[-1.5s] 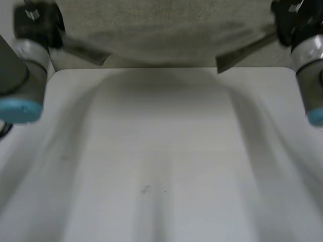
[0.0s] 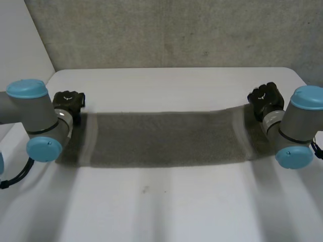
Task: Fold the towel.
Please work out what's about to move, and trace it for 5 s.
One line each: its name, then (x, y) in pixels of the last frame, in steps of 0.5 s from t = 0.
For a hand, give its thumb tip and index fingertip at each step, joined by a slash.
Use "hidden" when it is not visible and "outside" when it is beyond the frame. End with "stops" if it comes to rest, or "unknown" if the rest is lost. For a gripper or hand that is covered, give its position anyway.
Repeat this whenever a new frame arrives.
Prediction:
gray towel: (167, 138) (165, 140) (170, 142) (197, 146) (191, 148) (180, 149) (181, 149) (183, 149) (176, 151) (164, 153) (165, 153)
left robot hand: (80, 110)/(83, 97) (81, 128)/(85, 98) (83, 143)/(87, 99) (82, 143)/(87, 99) (82, 142)/(86, 97) (100, 144)/(106, 97) (117, 149)/(124, 103) (124, 155)/(129, 110) (119, 158)/(122, 113) (121, 160)/(126, 114) (147, 162)/(154, 118)
right robot hand: (256, 112)/(250, 101) (263, 136)/(255, 122) (270, 149)/(262, 132) (282, 117)/(274, 97) (196, 140)/(184, 124) (185, 166)/(168, 137) (223, 163)/(208, 129) (233, 156)/(222, 132) (193, 158)/(183, 144) (146, 167)/(134, 145) (179, 165)/(168, 125)

